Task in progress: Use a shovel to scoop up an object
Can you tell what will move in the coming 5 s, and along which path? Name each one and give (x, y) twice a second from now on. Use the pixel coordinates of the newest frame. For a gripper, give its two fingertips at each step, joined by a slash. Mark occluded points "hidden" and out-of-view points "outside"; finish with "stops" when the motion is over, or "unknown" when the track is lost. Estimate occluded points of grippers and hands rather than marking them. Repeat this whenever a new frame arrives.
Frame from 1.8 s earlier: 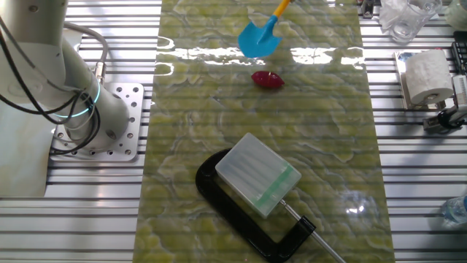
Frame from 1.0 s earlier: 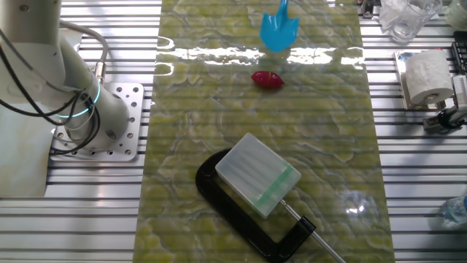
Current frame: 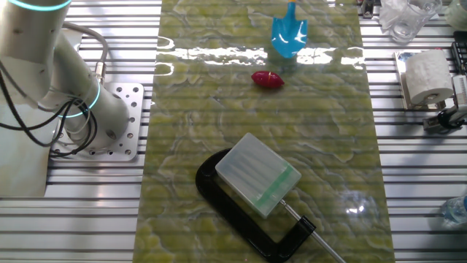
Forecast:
blue toy shovel with yellow handle: (290, 24) (278, 28) (276, 30) (273, 31) (274, 31) (272, 32) (270, 34) (269, 37) (270, 41) (272, 44) (272, 47)
red toy sweet potato: (268, 80) (268, 80) (268, 80) (268, 80) (268, 80) (268, 80) (268, 81) (268, 84) (268, 88) (268, 92) (267, 94)
gripper: outside outside outside outside outside outside outside outside outside (273, 1)/(277, 1) (273, 5)/(278, 5)

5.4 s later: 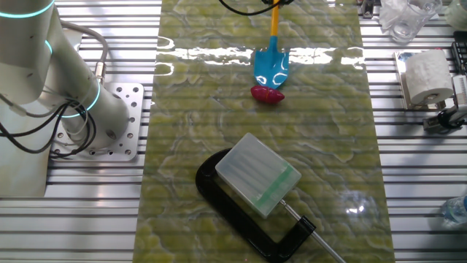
blue toy shovel with yellow handle: (273, 49) (273, 51) (271, 52) (271, 54) (268, 60) (266, 64) (264, 70) (260, 75) (258, 78) (256, 79) (252, 80)
red toy sweet potato: (267, 95) (267, 96) (267, 97) (265, 103) (261, 113) (258, 120) (257, 126) (256, 129) stops
gripper: (272, 8)/(277, 8) (272, 10)/(277, 10) (271, 11)/(276, 11) (270, 14)/(275, 14) (268, 19)/(273, 19) (263, 24)/(268, 24) (259, 30)/(264, 30) (255, 35)/(260, 34) (251, 37)/(256, 36) stops

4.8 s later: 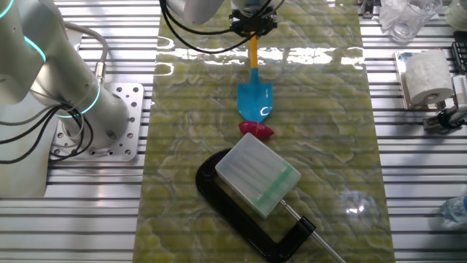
blue toy shovel with yellow handle: (255, 80) (248, 80) (243, 79) (249, 78) (257, 76) (259, 81) (258, 83) (258, 87) (256, 90) (258, 93) (259, 96)
red toy sweet potato: (256, 129) (255, 132) (255, 132) (255, 132) (255, 132) (255, 133) (255, 134) (255, 134) (258, 136) (261, 139) (266, 142)
gripper: (250, 38)/(255, 38) (251, 38)/(256, 38) (250, 36)/(255, 37) (258, 31)/(263, 31) (256, 31)/(262, 31) (257, 37)/(263, 37) (256, 38)/(261, 38) (256, 42)/(262, 42) (254, 45)/(260, 45) (254, 49)/(259, 49) (254, 52)/(259, 51)

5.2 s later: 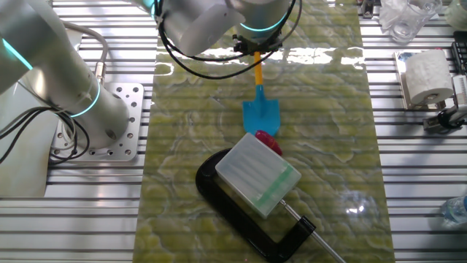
blue toy shovel with yellow handle: (260, 96) (260, 99) (260, 98) (260, 97) (263, 95) (266, 90) (269, 86) (272, 84) (275, 87) (277, 90) (279, 94)
gripper: (254, 52)/(259, 51) (254, 55)/(259, 54) (254, 53)/(259, 52) (251, 53)/(257, 52) (255, 53)/(260, 52) (257, 44)/(263, 44) (264, 41)/(269, 40) (269, 37)/(274, 37) (274, 38)/(279, 38) (275, 40)/(280, 40) (275, 45)/(280, 45)

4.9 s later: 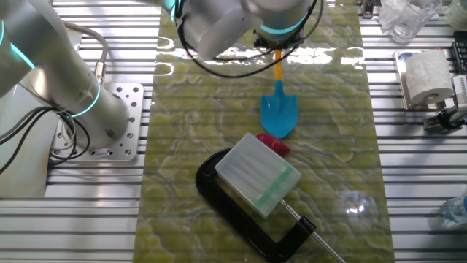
blue toy shovel with yellow handle: (279, 93) (277, 96) (275, 100) (275, 103) (277, 103) (278, 103) (280, 99) (283, 98) (284, 99) (284, 100) (279, 103)
gripper: (275, 47)/(280, 46) (274, 50)/(279, 50) (272, 54)/(277, 54) (269, 56)/(274, 56) (271, 59)/(276, 59) (272, 57)/(277, 56) (272, 54)/(277, 54) (275, 51)/(281, 50) (275, 53)/(280, 52) (273, 56)/(278, 55) (268, 59)/(274, 58)

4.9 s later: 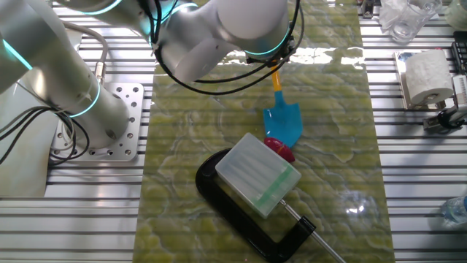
blue toy shovel with yellow handle: (280, 102) (276, 105) (273, 107) (272, 107) (273, 108) (276, 109) (283, 106) (278, 100) (278, 99) (280, 98) (281, 96)
red toy sweet potato: (279, 150) (278, 152) (279, 152) (279, 151) (278, 145) (279, 139) (283, 134) (278, 128) (281, 129) (281, 128) (282, 122)
gripper: (269, 59)/(274, 57) (264, 61)/(269, 60) (259, 63)/(264, 62) (258, 65)/(263, 63) (258, 66)/(263, 65) (260, 69)/(265, 68) (275, 66)/(280, 65) (268, 55)/(273, 54) (270, 57)/(275, 56) (272, 56)/(277, 56) (274, 55)/(280, 54)

